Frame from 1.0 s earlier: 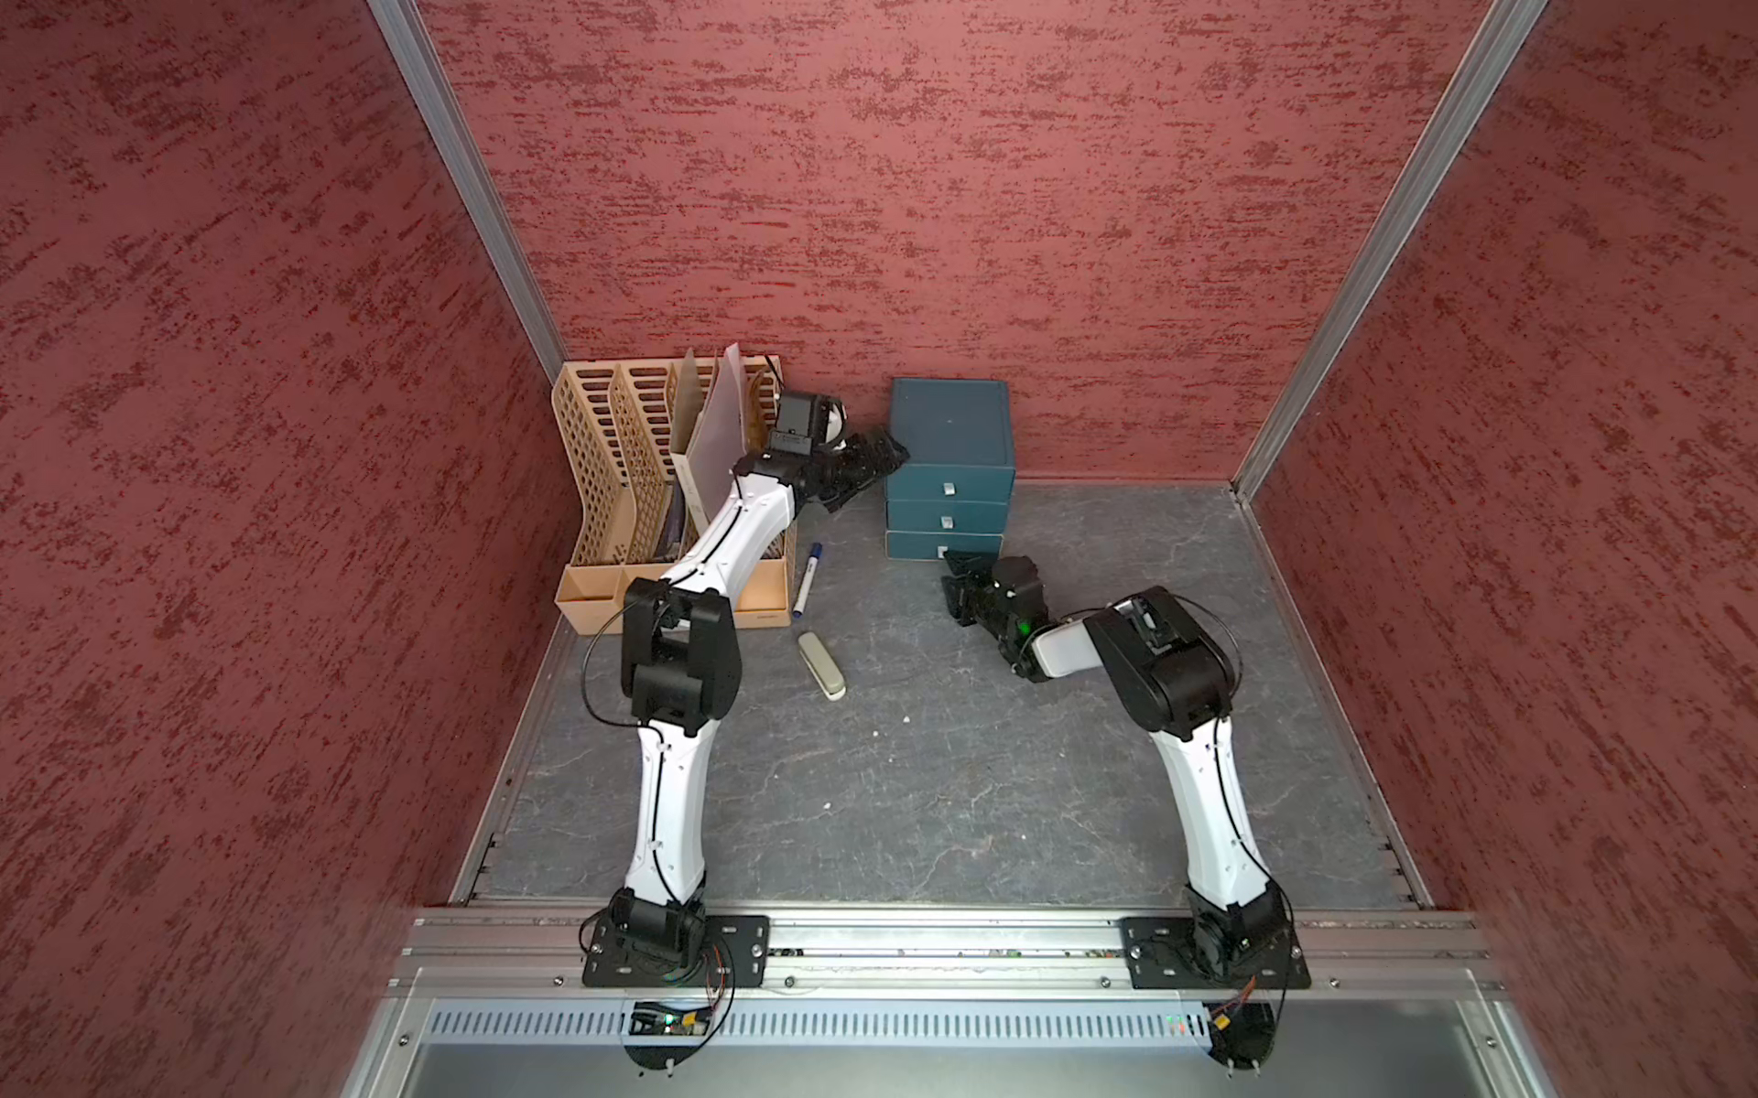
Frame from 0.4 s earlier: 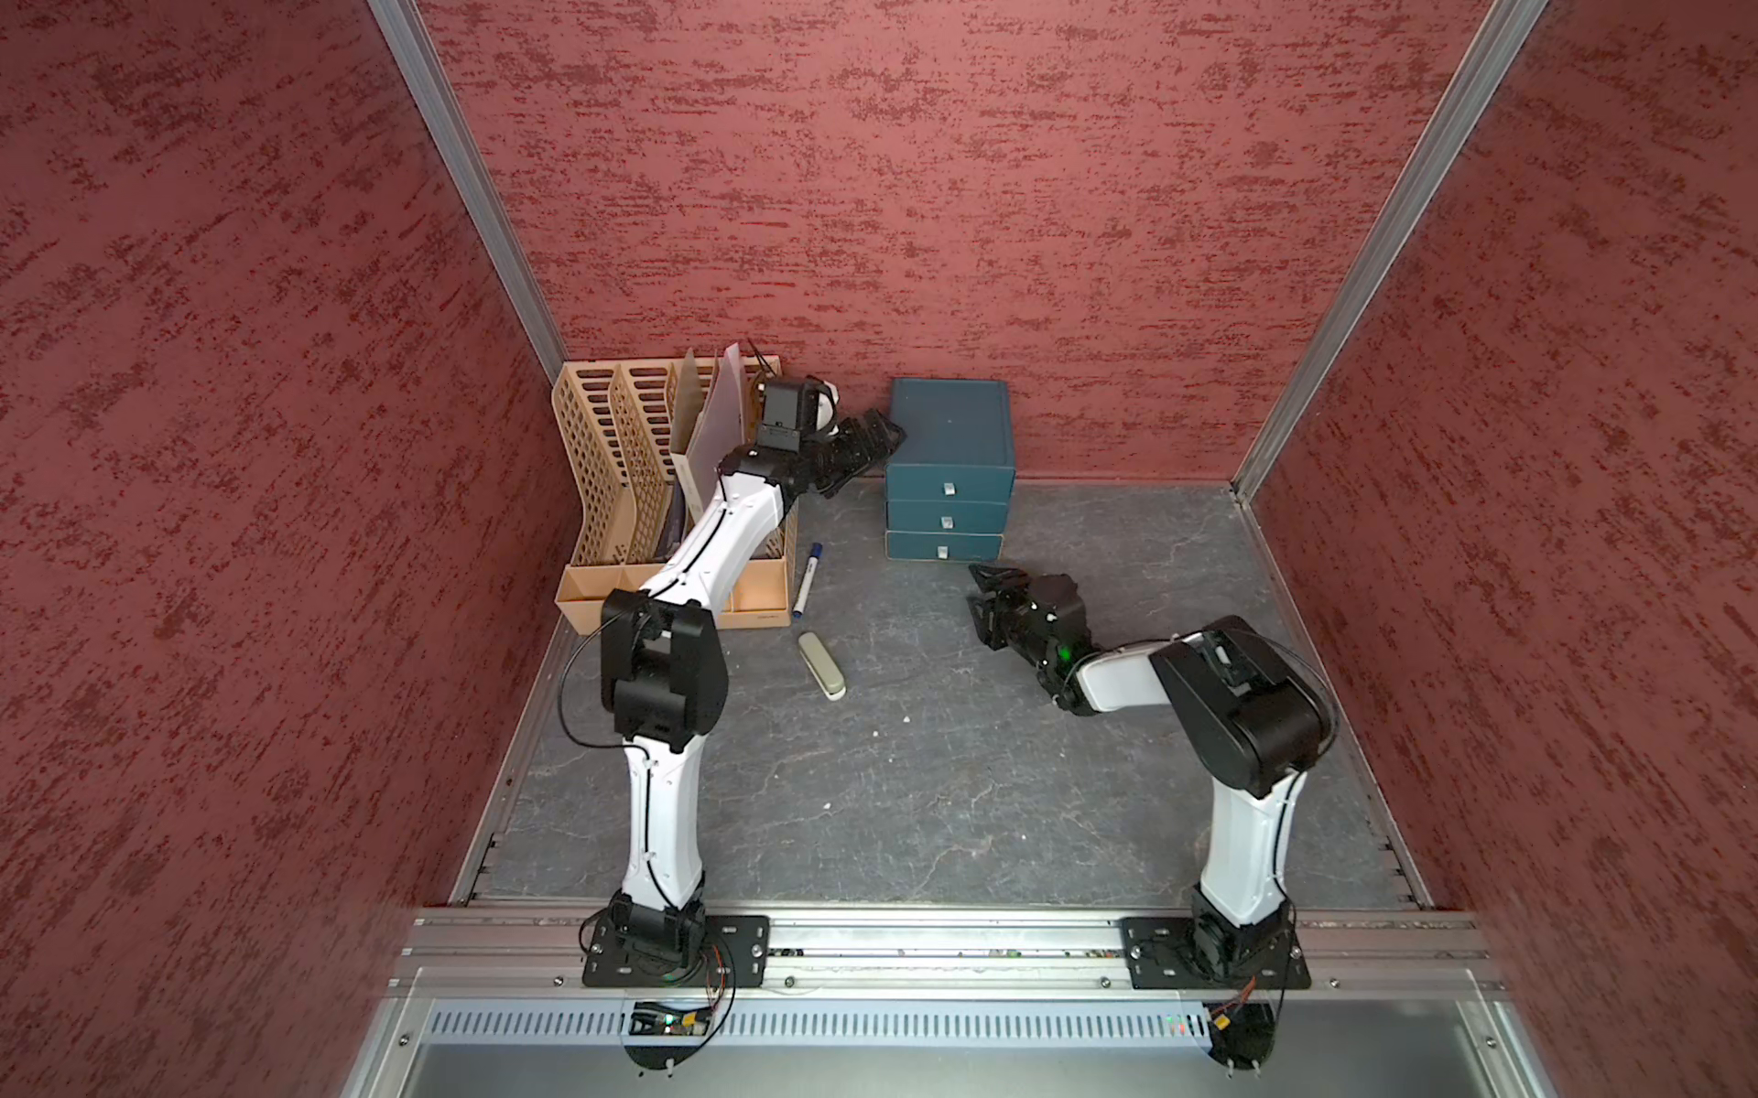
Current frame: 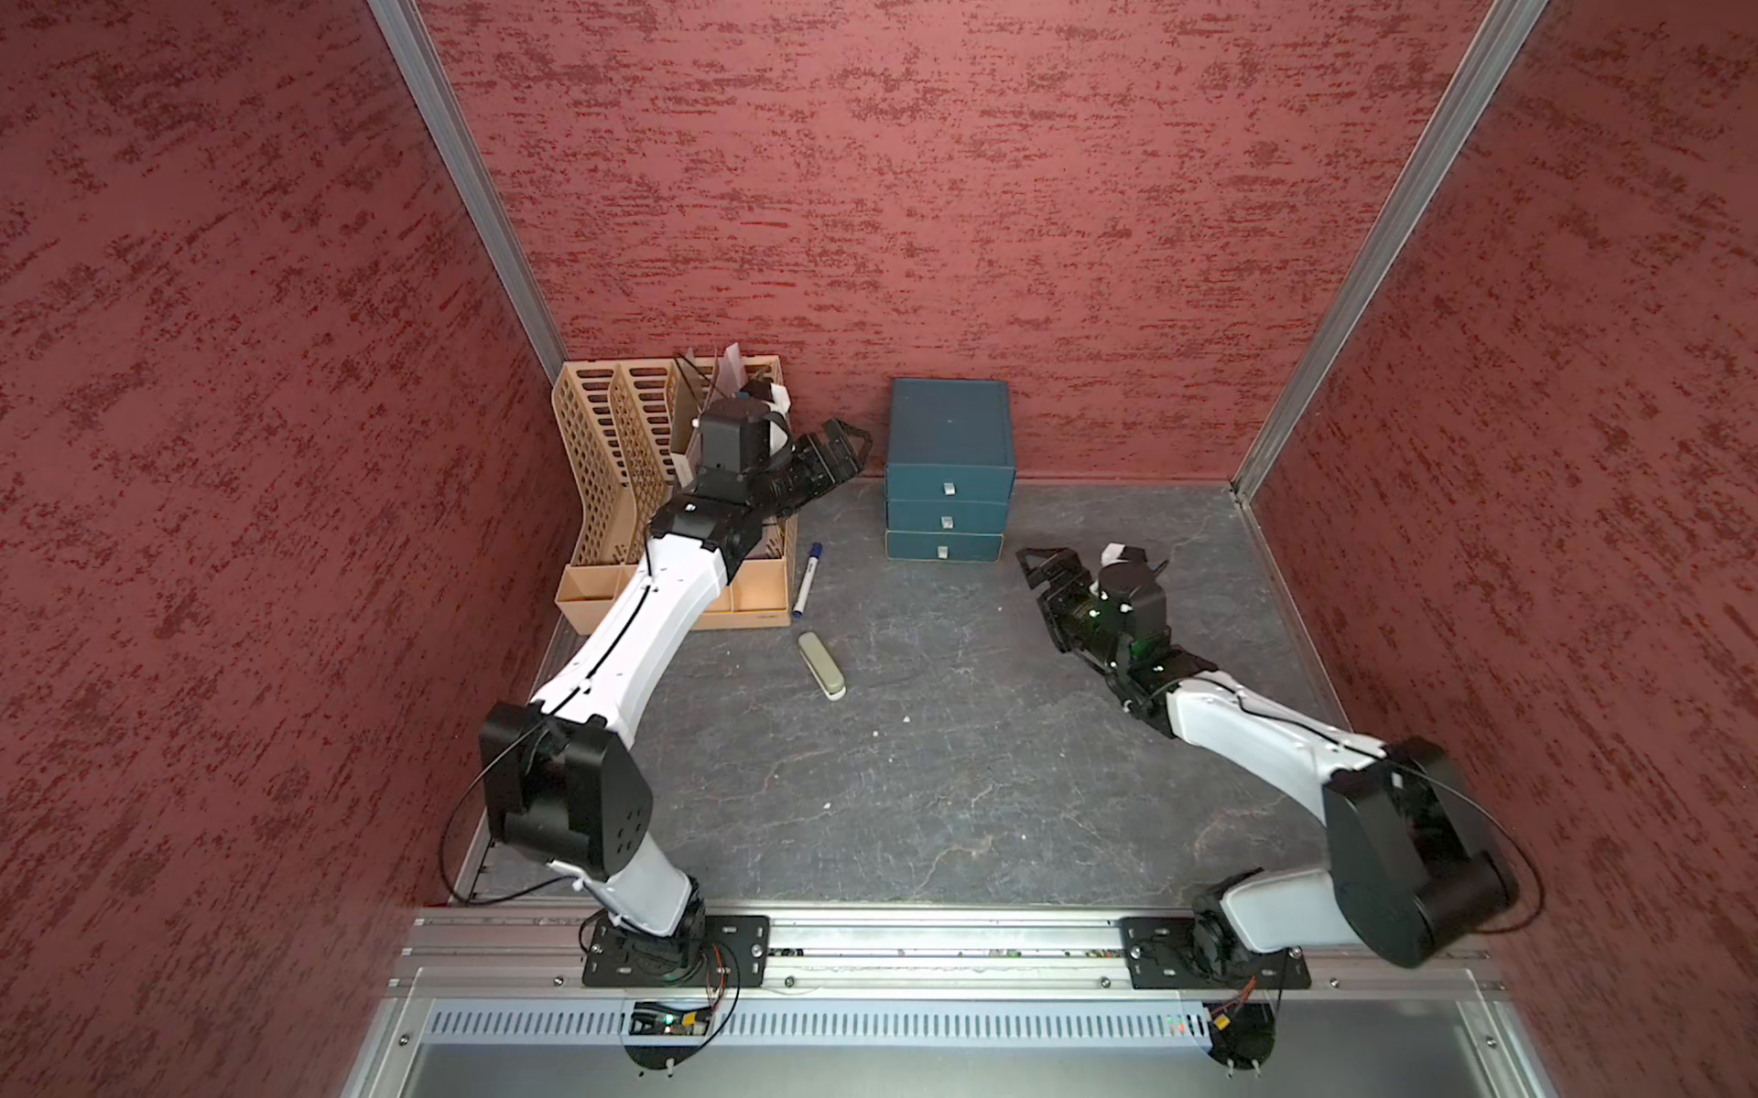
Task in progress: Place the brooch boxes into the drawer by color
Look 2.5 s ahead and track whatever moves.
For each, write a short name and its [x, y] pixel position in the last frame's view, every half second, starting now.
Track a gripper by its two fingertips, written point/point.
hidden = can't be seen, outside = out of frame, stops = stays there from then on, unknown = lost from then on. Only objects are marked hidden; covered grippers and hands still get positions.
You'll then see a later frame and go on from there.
robot's left gripper: [823, 469]/[871, 438] [754, 521]/[819, 498] [673, 618]/[743, 610] [665, 617]/[730, 605] [681, 610]/[745, 604] [684, 612]/[748, 606]
robot's right gripper: [1021, 553]/[1038, 598] [1096, 559]/[1152, 589] [1149, 623]/[1219, 643] [1138, 619]/[1207, 631] [1123, 616]/[1190, 622] [1121, 609]/[1188, 614]

